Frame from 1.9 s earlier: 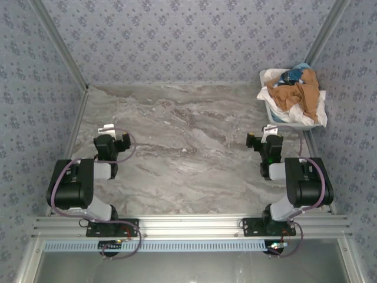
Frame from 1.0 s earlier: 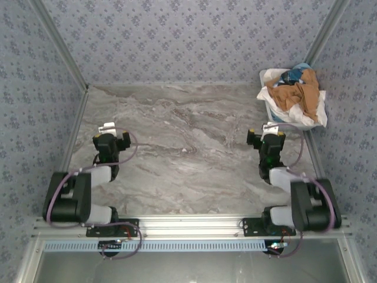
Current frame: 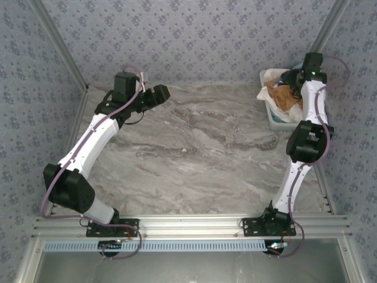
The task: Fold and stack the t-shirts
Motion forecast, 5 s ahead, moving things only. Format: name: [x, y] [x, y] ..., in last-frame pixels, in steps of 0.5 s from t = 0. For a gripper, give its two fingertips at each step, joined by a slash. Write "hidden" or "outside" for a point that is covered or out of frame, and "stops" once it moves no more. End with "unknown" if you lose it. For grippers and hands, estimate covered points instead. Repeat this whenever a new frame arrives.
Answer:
orange t-shirt with bear print: [293, 93] [293, 93] [293, 93] [293, 93] [293, 94] [272, 96] [221, 101] [168, 123] [170, 148] [194, 158] [193, 158]
robot's left gripper: [156, 100]/[168, 93] [156, 104]/[166, 98] [154, 106]/[164, 101] [153, 106]/[164, 100] [146, 116]/[157, 109] [145, 113]/[154, 107] [142, 117]/[152, 111] [120, 127]/[132, 118] [123, 142]/[136, 132] [142, 146]/[153, 137] [156, 139]/[160, 137]
robot's right gripper: [288, 81]/[299, 90] [289, 80]/[290, 80] [288, 15]/[290, 16] [287, 68]/[299, 82] [287, 79]/[294, 93] [288, 90]/[288, 90] [257, 18]/[258, 18] [174, 81]/[174, 81] [212, 140]/[213, 140] [224, 150]/[236, 154] [211, 168]/[222, 174]

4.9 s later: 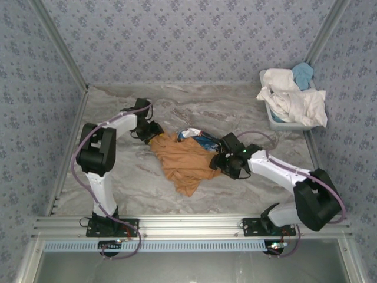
orange t-shirt with bear print: [193, 158] [193, 158] [184, 125] [175, 90] [173, 69] [176, 103] [179, 86] [177, 91] [149, 112] [140, 117] [140, 117]
robot's left gripper: [154, 141]/[161, 136] [156, 137]/[156, 137] [140, 102]/[140, 102] [105, 37]/[105, 37] [101, 30]/[101, 30] [95, 57]/[95, 57] [110, 37]/[110, 37] [111, 61]/[111, 61] [120, 158]/[132, 146] [113, 156]/[119, 147] [104, 155]/[109, 146]
robot's right gripper: [213, 167]/[225, 173] [212, 171]/[213, 172] [232, 114]/[232, 115] [254, 51]/[254, 51] [261, 34]/[261, 35] [258, 63]/[258, 64] [249, 38]/[249, 38] [264, 43]/[265, 43] [237, 148]/[246, 158] [207, 143]/[215, 150] [195, 125]/[198, 128]

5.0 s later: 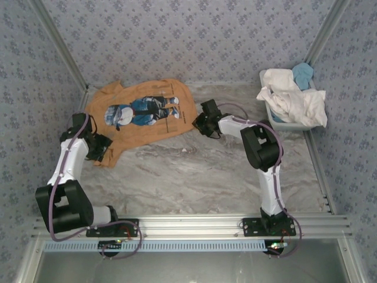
orange t-shirt with bear print: [140, 117] [150, 122] [163, 131] [177, 140] stops
robot's left gripper: [104, 155]/[109, 146] [102, 162]/[108, 154] [113, 181]/[122, 172] [118, 181]/[125, 173] [120, 177]/[120, 177] [119, 176]/[119, 176] [118, 173]/[118, 173] [116, 168]/[116, 168] stops
robot's right gripper: [195, 125]/[198, 128] [211, 135]/[212, 135] [237, 168]/[240, 170] [235, 160]/[244, 165] [239, 168]/[246, 172] [243, 169]/[244, 169] [244, 159]/[244, 159] [239, 155]/[240, 155] [239, 149]/[247, 152] [237, 170]/[242, 176] [235, 169]/[239, 174]

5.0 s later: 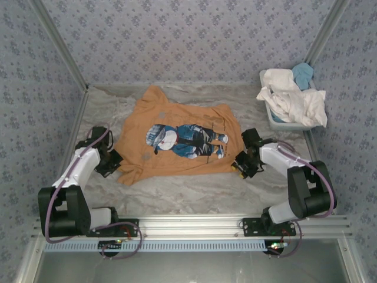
orange t-shirt with bear print: [178, 139] [178, 140] [183, 139] [188, 140] [185, 134] [184, 129] [184, 129] [184, 129] [183, 127] [178, 124] [171, 121]
robot's left gripper: [116, 168]/[116, 168] [116, 169]/[116, 169] [124, 176]/[127, 173] [128, 182]/[135, 174] [124, 160]/[124, 160] [119, 140]/[125, 136] [126, 163]/[133, 159] [131, 165]/[134, 164] [130, 144]/[130, 144] [88, 96]/[88, 96] [68, 35]/[68, 35]
robot's right gripper: [235, 169]/[239, 174] [236, 172]/[238, 175] [247, 161]/[247, 162] [251, 163]/[252, 163] [252, 151]/[252, 152] [245, 144]/[246, 144] [243, 143]/[244, 143] [244, 147]/[244, 147] [242, 136]/[243, 137] [248, 99]/[248, 99] [253, 68]/[253, 69]

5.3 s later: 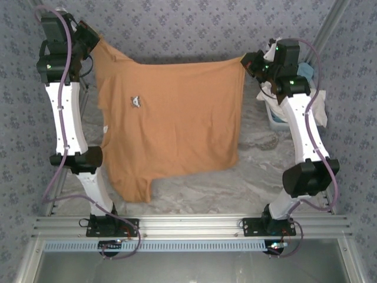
orange t-shirt with bear print: [167, 120] [174, 100] [179, 107] [180, 138] [175, 138] [167, 132] [141, 139] [177, 105] [183, 83] [170, 126] [173, 153]
robot's left gripper: [89, 32]/[89, 32] [77, 20]/[77, 20] [131, 161]/[131, 161] [132, 190]/[132, 190] [123, 194]/[123, 194] [91, 132]/[91, 132] [53, 70]/[53, 70] [123, 44]/[123, 44] [95, 19]/[95, 19] [116, 185]/[116, 185] [131, 187]/[131, 187]
robot's right gripper: [242, 59]/[242, 59] [262, 31]/[262, 31] [242, 128]/[242, 128] [245, 151]/[245, 151] [225, 165]/[225, 166] [221, 132]/[221, 132] [211, 116]/[211, 116] [240, 74]/[241, 74] [266, 56]/[266, 56] [216, 162]/[216, 162] [233, 168]/[233, 168]

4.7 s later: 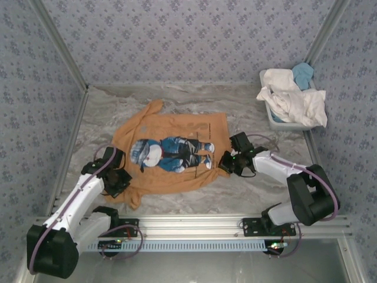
orange t-shirt with bear print: [169, 153] [176, 153] [193, 150] [193, 150] [192, 151] [191, 152] [193, 152] [194, 152] [196, 154] [196, 153] [193, 152]
robot's left gripper: [125, 186]/[125, 186] [138, 185]/[138, 185] [165, 178]/[165, 178] [132, 151]/[138, 145] [139, 131]/[139, 130] [125, 138]/[125, 138] [119, 130]/[120, 129] [142, 118]/[144, 117] [150, 119]/[151, 118] [138, 117]/[139, 117] [137, 115]/[141, 110]
robot's right gripper: [220, 167]/[220, 168] [246, 167]/[246, 168] [263, 170]/[264, 170] [268, 157]/[276, 165] [234, 128]/[240, 131] [224, 121]/[230, 124] [219, 117]/[225, 121] [224, 115]/[229, 118] [239, 126]/[243, 129] [239, 127]/[243, 130] [235, 125]/[242, 128]

